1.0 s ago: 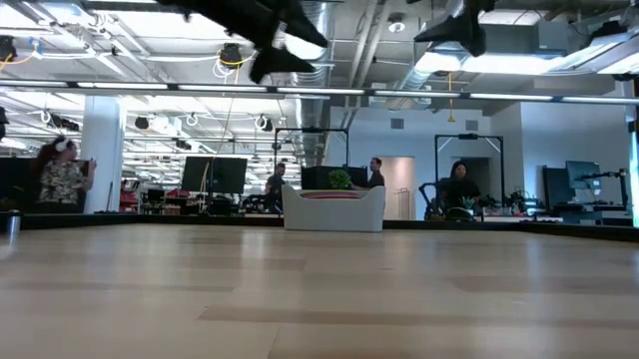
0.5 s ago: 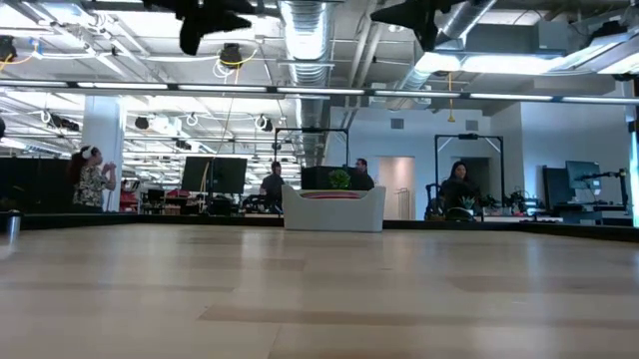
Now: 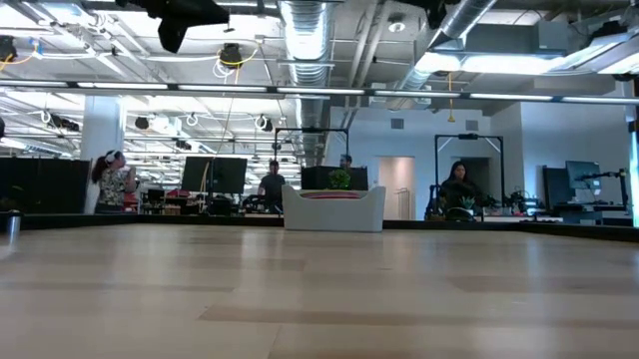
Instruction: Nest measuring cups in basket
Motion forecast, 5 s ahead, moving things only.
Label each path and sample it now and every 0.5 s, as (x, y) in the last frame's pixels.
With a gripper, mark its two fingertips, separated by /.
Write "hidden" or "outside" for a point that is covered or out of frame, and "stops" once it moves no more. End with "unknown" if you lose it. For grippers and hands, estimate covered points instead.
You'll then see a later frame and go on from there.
robot's left gripper: (231, 16)/(231, 16) (217, 69)/(217, 69) (205, 84)/(205, 84) (191, 84)/(191, 84) (187, 91)/(187, 91) (187, 89)/(187, 89) (170, 82)/(170, 82) (164, 105)/(164, 105) stops
robot's right gripper: outside outside (435, 4)/(435, 5) (463, 19)/(463, 19) (498, 34)/(498, 34) (503, 48)/(503, 48) (524, 41)/(524, 41) (531, 47)/(531, 47) (530, 51)/(525, 54) stops

